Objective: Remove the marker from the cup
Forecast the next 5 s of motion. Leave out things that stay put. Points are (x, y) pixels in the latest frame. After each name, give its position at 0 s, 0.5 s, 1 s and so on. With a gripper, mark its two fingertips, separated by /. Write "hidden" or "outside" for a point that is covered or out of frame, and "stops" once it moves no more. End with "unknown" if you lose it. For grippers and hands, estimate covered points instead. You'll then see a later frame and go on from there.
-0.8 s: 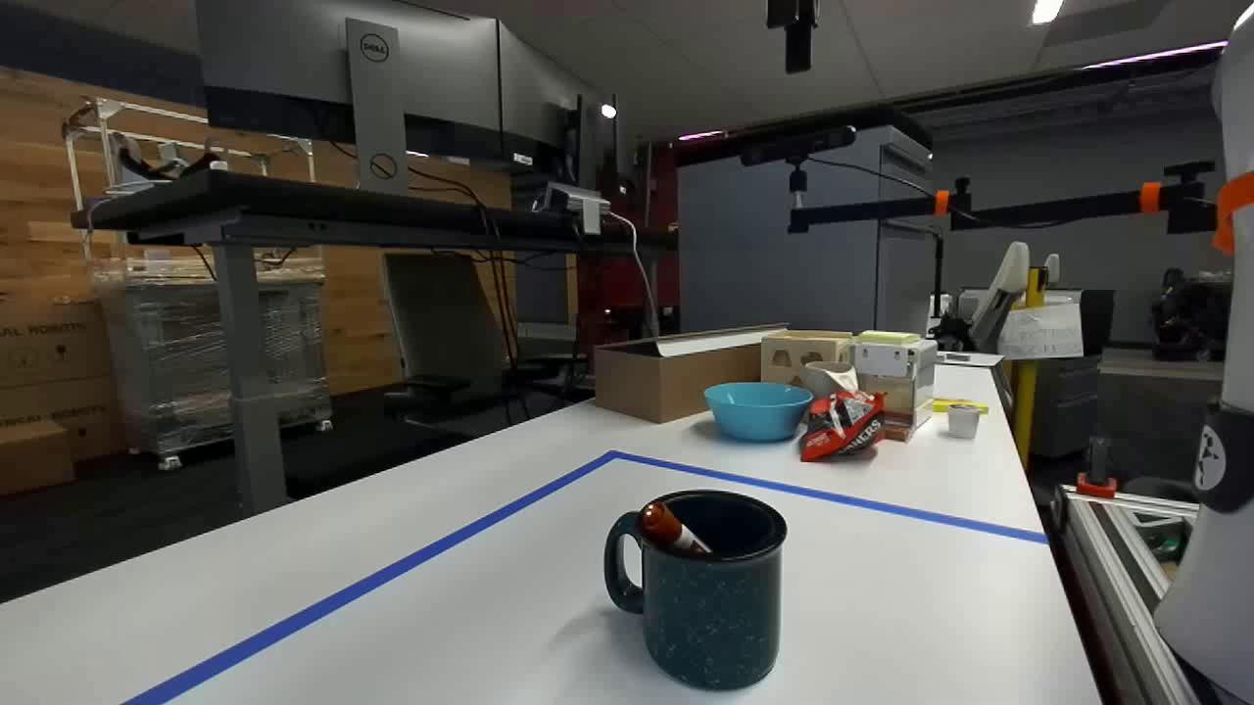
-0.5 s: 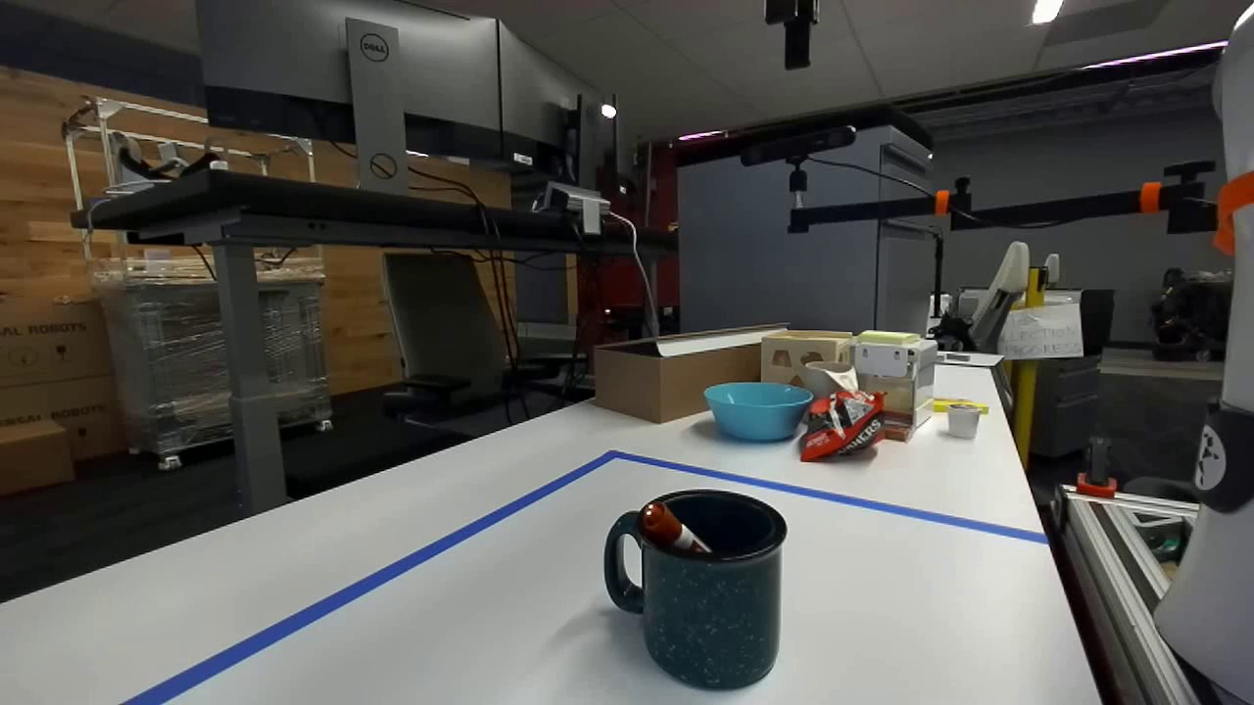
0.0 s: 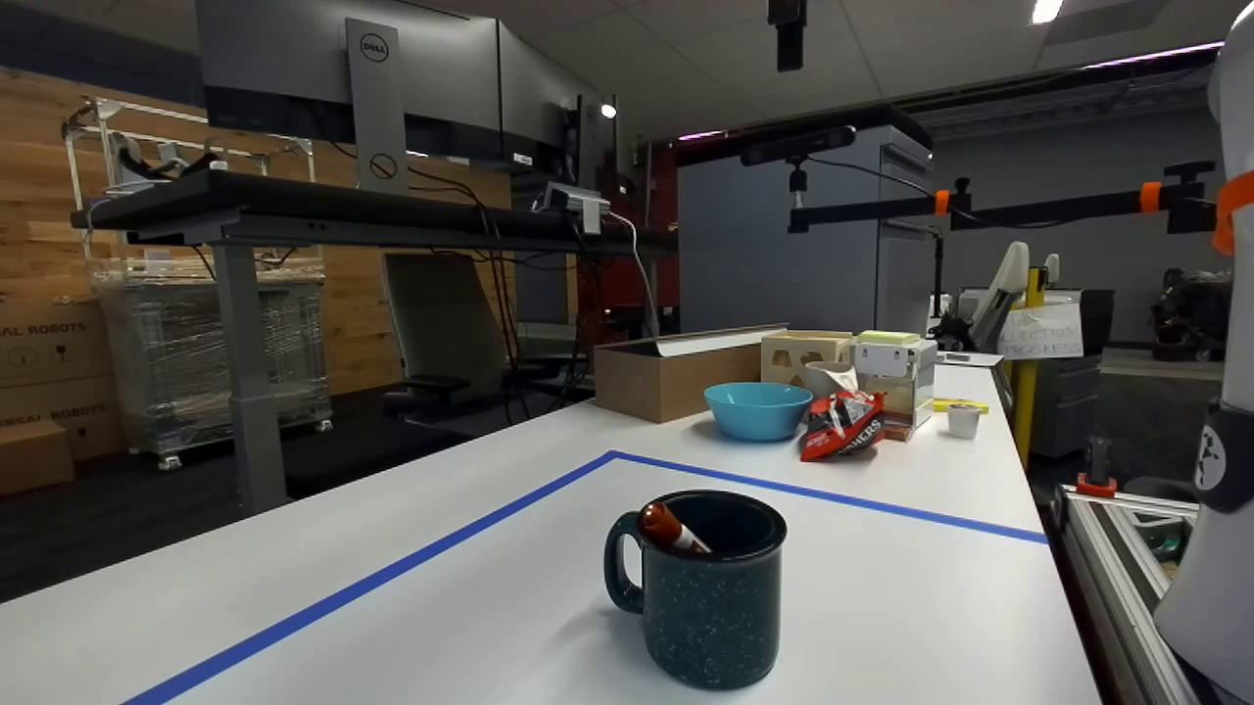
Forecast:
gripper: (791, 70)/(785, 27) (721, 106)/(742, 65) (711, 105)/(737, 80) (662, 191)/(697, 192) (666, 268)/(712, 275) (661, 258)/(707, 270) (641, 282)/(685, 301) (628, 334)/(671, 361) (643, 386)/(688, 417) (650, 420)/(694, 457) (658, 443)/(695, 479)

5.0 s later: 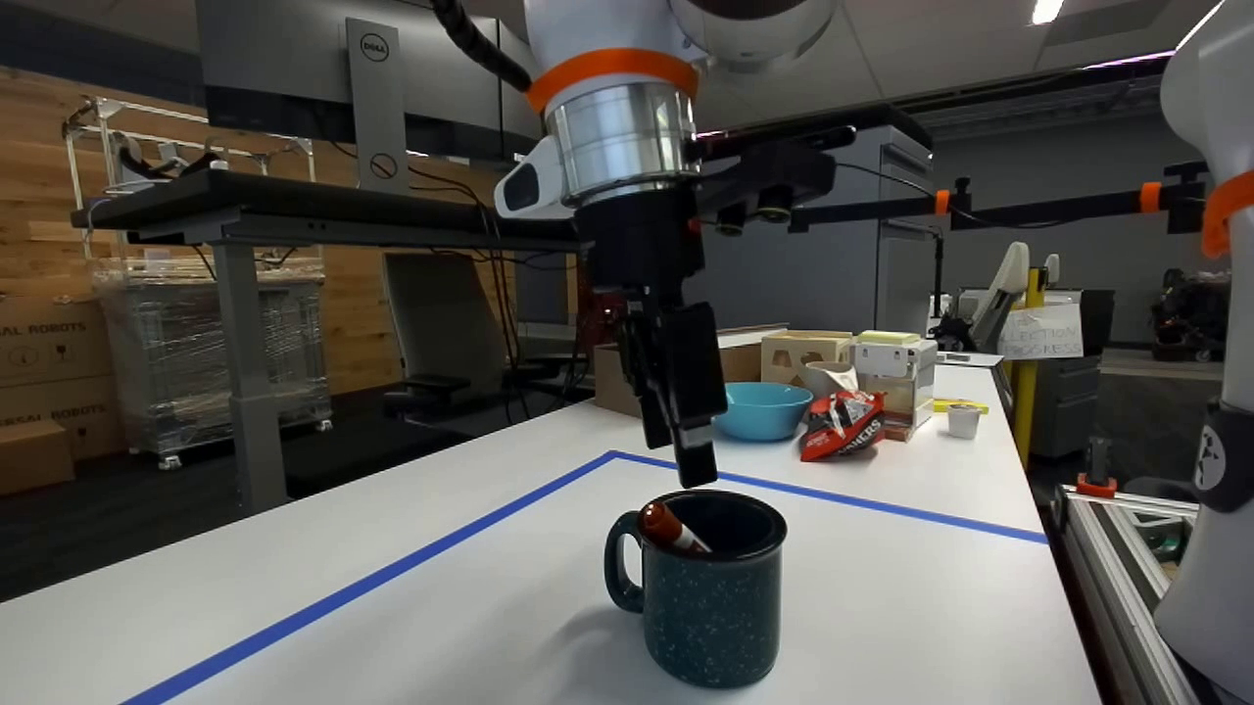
brown Expo marker: (701, 564) (701, 564) (701, 564) (701, 564) (697, 562) (695, 534) (703, 468) (742, 405) (768, 389) (789, 443) (801, 502)
gripper: (658, 443)/(695, 479) (671, 476)/(692, 499) (678, 507)/(691, 521) (680, 535)/(695, 553) (684, 554)/(693, 565) (676, 542)/(685, 552) (684, 465)/(693, 472) (724, 390)/(730, 396) (756, 380)/(759, 385) (776, 437)/(777, 443) (795, 500)/(796, 508)

